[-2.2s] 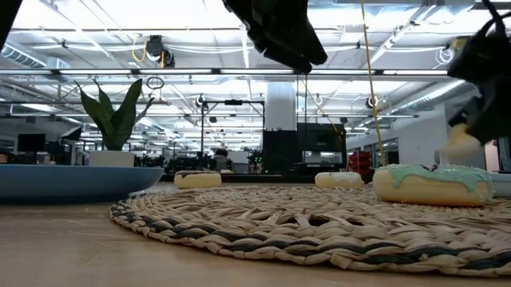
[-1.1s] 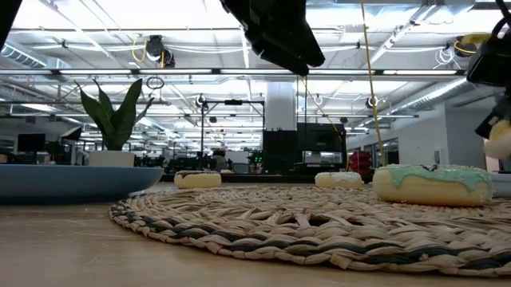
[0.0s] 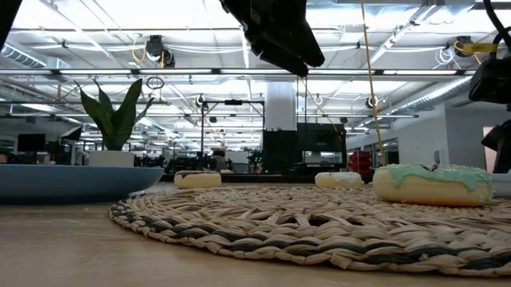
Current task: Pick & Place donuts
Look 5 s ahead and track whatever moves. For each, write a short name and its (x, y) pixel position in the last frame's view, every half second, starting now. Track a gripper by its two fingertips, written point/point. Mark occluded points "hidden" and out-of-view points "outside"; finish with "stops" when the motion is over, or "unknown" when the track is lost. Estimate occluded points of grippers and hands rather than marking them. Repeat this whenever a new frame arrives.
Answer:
robot's left gripper: (309, 74)/(323, 64) (312, 71)/(327, 61) (303, 20)/outside (229, 52)/(229, 24) (195, 60)/(188, 31) (165, 85)/(156, 59) (162, 99)/(160, 79) stops
robot's right gripper: outside/(496, 178) (455, 85)/(436, 103) outside (399, 10)/(399, 18) (348, 41)/(349, 44) (344, 118)/(345, 116) (342, 139)/(342, 137) (344, 180)/(346, 172) (343, 184)/(345, 178) (345, 189)/(346, 180) (347, 189)/(348, 181)

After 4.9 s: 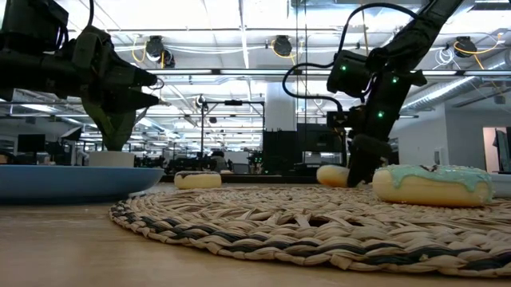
white-frosted donut: (339, 177) (339, 178) (339, 180) (338, 180) (336, 180) (336, 180) (335, 179) (330, 173) (312, 118) (300, 78) (292, 75)
robot's left gripper: (162, 99)/(160, 79) (162, 99)/(160, 78) (162, 99)/(160, 78) (162, 99)/(160, 78) (162, 99)/(160, 78) (162, 99)/(160, 78) (162, 99)/(160, 78) (162, 99)/(160, 78) (162, 99)/(160, 78) (163, 94)/(161, 78) (165, 88)/(158, 54)
robot's right gripper: (348, 190)/(348, 181) (347, 178)/(347, 171) (353, 181)/(352, 176) (348, 179)/(349, 174) (346, 186)/(346, 182) (342, 186)/(343, 180) (342, 185)/(343, 182) (339, 181)/(340, 179) (323, 123)/(321, 126) (315, 77)/(308, 84) (303, 69)/(294, 73)

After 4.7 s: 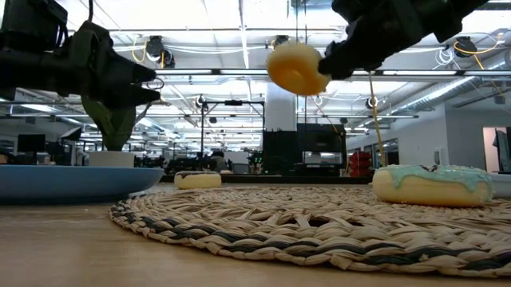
white-frosted donut: (298, 69) (288, 80) (280, 90) (280, 92) (280, 92) (280, 92) (280, 92) (279, 92) (268, 91) (236, 92) (139, 109)
robot's left gripper: (164, 93)/(159, 74) (166, 94)/(160, 59) (238, 90)/(242, 70) (266, 95)/(281, 75) (267, 98)/(280, 80) (271, 95)/(280, 76) (269, 98)/(281, 79) (271, 95)/(278, 83) (271, 94)/(277, 84) (235, 96)/(236, 90) (132, 99)/(131, 91)
robot's right gripper: (313, 72)/(304, 79) (297, 75)/(289, 76) (290, 97)/(287, 93) (291, 98)/(288, 94) (291, 98)/(287, 94) (291, 98)/(287, 94) (291, 98)/(288, 94) (291, 98)/(287, 94) (293, 98)/(291, 95) (333, 65)/(321, 69) (350, 62)/(337, 70)

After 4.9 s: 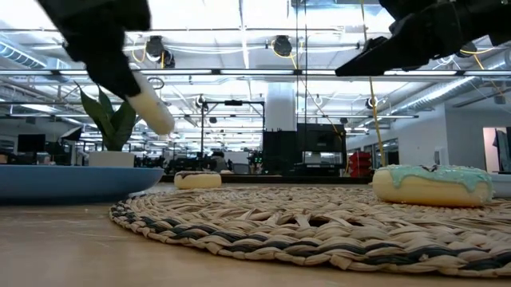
white-frosted donut: (148, 102) (104, 135) (78, 155) hidden hidden (80, 175) stops
blue plate: (65, 183) (65, 183) (65, 180) (64, 171) (64, 175) (65, 181) stops
robot's left gripper: (142, 107)/(140, 99) (89, 133)/(90, 125) (55, 177)/(54, 167) (51, 188)/(59, 170) (61, 181)/(59, 153) (104, 74)/(63, 22) (111, 32)/outside (89, 34)/outside (116, 127)/(88, 90) (186, 101)/(157, 64) (167, 98)/(158, 93)
robot's right gripper: (351, 65)/(336, 73) (351, 58)/(337, 66) (351, 57)/(337, 66) (350, 57)/(337, 67) (351, 57)/(337, 67) (350, 55)/(338, 68) (368, 22)/(340, 51) outside/(357, 19) outside/(344, 18) outside/(344, 19) outside/(346, 29)

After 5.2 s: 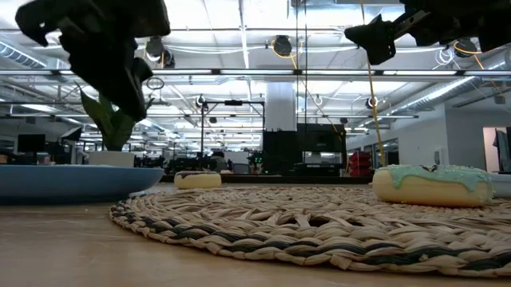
white-frosted donut: (80, 175) (80, 175) (80, 175) (74, 175) (69, 175) stops
robot's left gripper: (145, 120)/(144, 119) (112, 172)/(112, 172) (91, 185)/(91, 185) (65, 186)/(65, 186) (74, 183)/(73, 183) (166, 59)/(166, 58) (136, 84)/(135, 84) (113, 81)/(113, 81) (114, 88)/(114, 88) stops
robot's right gripper: outside/(346, 32) outside/(347, 36) outside/(347, 36) outside/(347, 36) outside/(347, 36) outside/(347, 36) outside/(347, 36) (396, 1)/(351, 41) outside/(384, 29) (494, 92)/(421, 114) (505, 196)/(430, 182)

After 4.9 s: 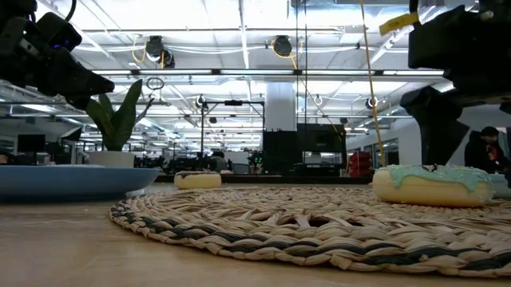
green-frosted donut: (433, 186) (427, 186) (403, 185) (353, 138) (252, 29) (191, 78) (129, 127) (94, 159) (97, 162) stops
robot's left gripper: (115, 87)/(114, 87) (115, 84)/(115, 84) (115, 84)/(115, 84) (115, 85)/(115, 84) (115, 85)/(115, 84) (115, 85)/(115, 84) (115, 84)/(115, 84) (115, 84)/(115, 84) (115, 84)/(115, 84) (115, 84)/(115, 84) (120, 70)/(119, 69)
robot's right gripper: (506, 190)/(431, 179) (485, 199)/(414, 184) (449, 198)/(403, 185) (399, 154)/(359, 151) (275, 51)/(266, 61) (194, 24)/(197, 36) (136, 113)/(142, 111) (133, 126)/(142, 123) (136, 131)/(145, 129) (259, 69)/(249, 82) (335, 90)/(330, 100)

